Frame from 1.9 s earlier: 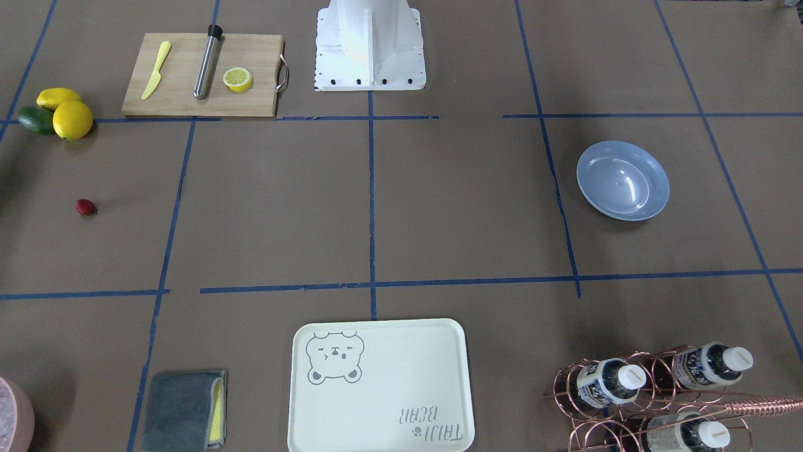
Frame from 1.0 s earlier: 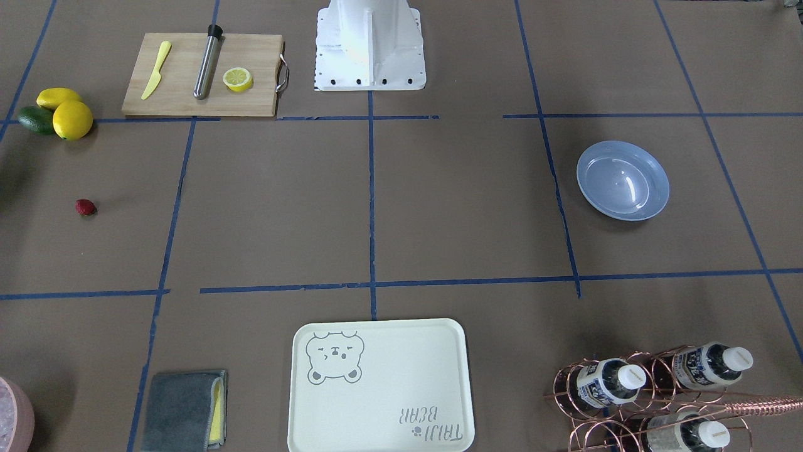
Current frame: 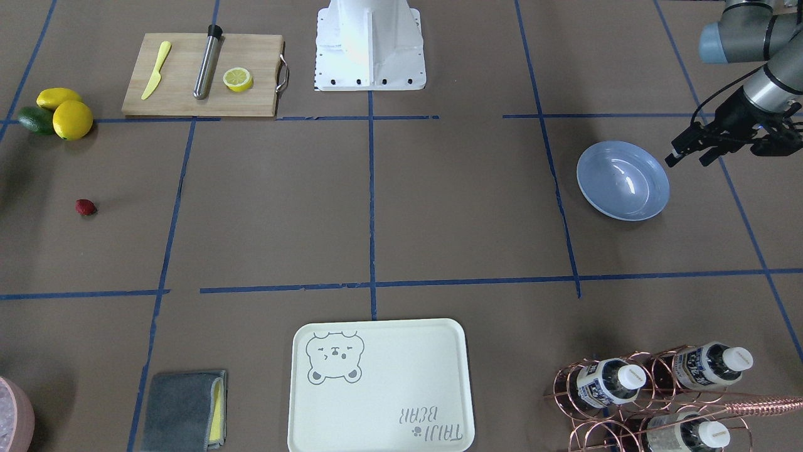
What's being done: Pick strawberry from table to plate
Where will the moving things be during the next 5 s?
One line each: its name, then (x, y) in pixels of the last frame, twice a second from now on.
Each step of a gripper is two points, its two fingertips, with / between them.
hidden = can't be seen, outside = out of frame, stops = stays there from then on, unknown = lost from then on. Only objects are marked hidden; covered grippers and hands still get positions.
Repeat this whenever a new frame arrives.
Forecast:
blue plate: (622, 181) (622, 181) (622, 181) (622, 181) (613, 185) (605, 189) (550, 196) (459, 195) (388, 189) (377, 187) (366, 186)
robot's left gripper: (705, 165)/(672, 164) (683, 171)/(652, 174) (675, 174)/(646, 178) (666, 178)/(650, 180) (656, 174)/(655, 174) (669, 159)/(668, 159) (605, 180)/(603, 180) (478, 171)/(477, 172) (427, 169)/(426, 169) (409, 165)/(408, 166) (420, 159)/(396, 168)
robot's right gripper: outside outside outside outside outside outside outside (13, 239)/outside (80, 226)/(34, 228) (100, 221)/(54, 224) (110, 219)/(64, 220)

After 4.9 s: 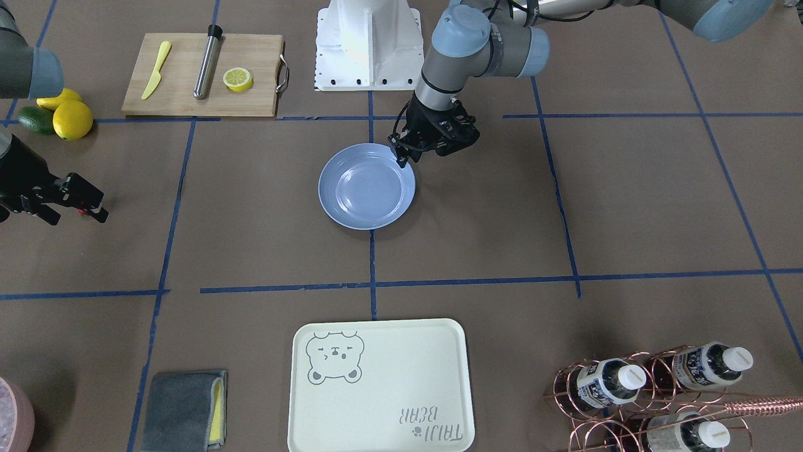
red strawberry: (85, 207) (85, 207) (85, 207) (88, 207) (93, 208) (99, 208) (189, 203) (304, 195) (349, 190) (370, 186) (371, 187)
robot's left gripper: (417, 160)/(397, 167) (428, 157)/(395, 170) (429, 157)/(396, 170) (430, 158)/(397, 171) (430, 158)/(396, 171) (441, 164)/(407, 176) (485, 175)/(445, 183) (558, 192)/(513, 197) (631, 200)/(583, 202) (650, 202)/(601, 204) (674, 201)/(624, 203)
robot's right gripper: (110, 220)/(64, 221) (103, 212)/(57, 212) (110, 211)/(64, 211) (109, 210)/(70, 211) (96, 212)/(79, 213) (101, 211)/(85, 213) (194, 212)/(177, 215) (324, 199)/(308, 202) (374, 194)/(359, 196) (379, 191)/(365, 192) (387, 184)/(346, 188)

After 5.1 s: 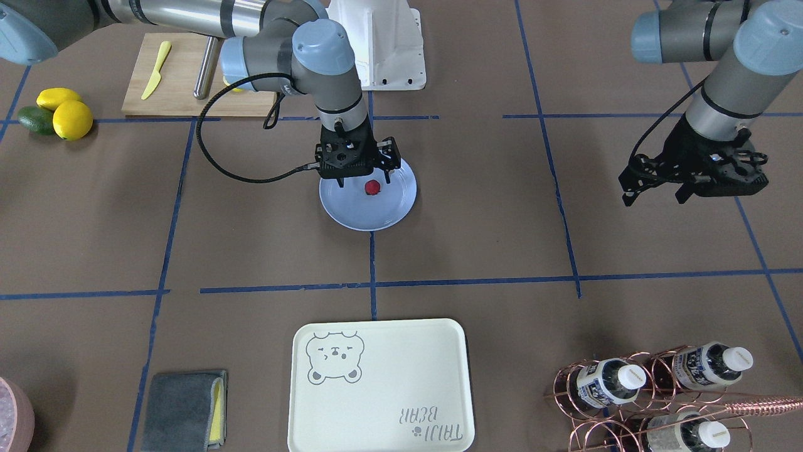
robot's left gripper: (679, 201)/(629, 203) (770, 199)/(713, 198) outside/(792, 179) outside outside outside stops
robot's right gripper: (384, 182)/(341, 185) (310, 178)/(258, 180) (149, 197)/(88, 206) outside outside outside outside stops

